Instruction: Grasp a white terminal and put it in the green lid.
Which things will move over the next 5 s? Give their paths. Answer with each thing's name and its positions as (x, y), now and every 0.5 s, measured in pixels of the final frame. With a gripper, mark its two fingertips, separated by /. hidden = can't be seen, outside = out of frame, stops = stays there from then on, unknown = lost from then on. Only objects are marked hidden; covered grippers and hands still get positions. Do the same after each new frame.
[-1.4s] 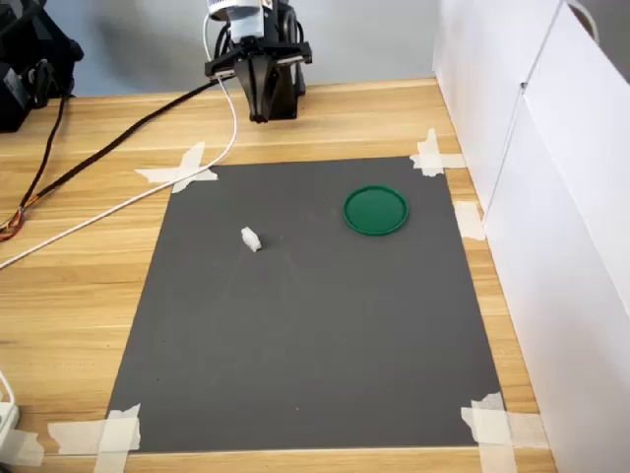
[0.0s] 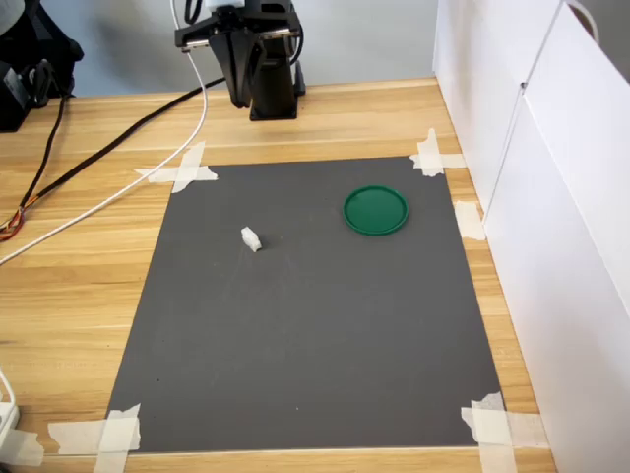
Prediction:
gripper: (243, 107)/(243, 107) (220, 154)/(220, 154) (219, 192)/(219, 192) (242, 191)/(242, 191) (256, 182)/(227, 203) (269, 179)/(229, 214) (267, 199)/(229, 235) (267, 209)/(230, 245) (266, 222)/(231, 255) (266, 226)/(239, 253) (259, 235)/(253, 240)

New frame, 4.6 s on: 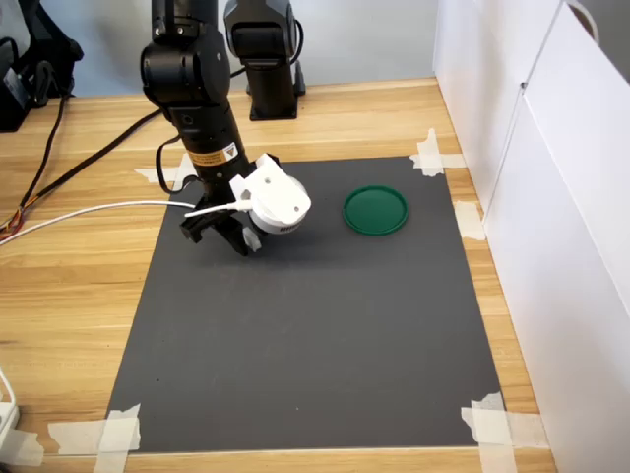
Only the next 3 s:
white terminal: (251, 239) (263, 231) (331, 204) (379, 191) (372, 201) stops
gripper: (265, 228)/(242, 251) (263, 230)/(258, 236) (338, 197)/(335, 203) (382, 183)/(382, 189) (379, 181)/(374, 207) (356, 94)/(345, 98) outside

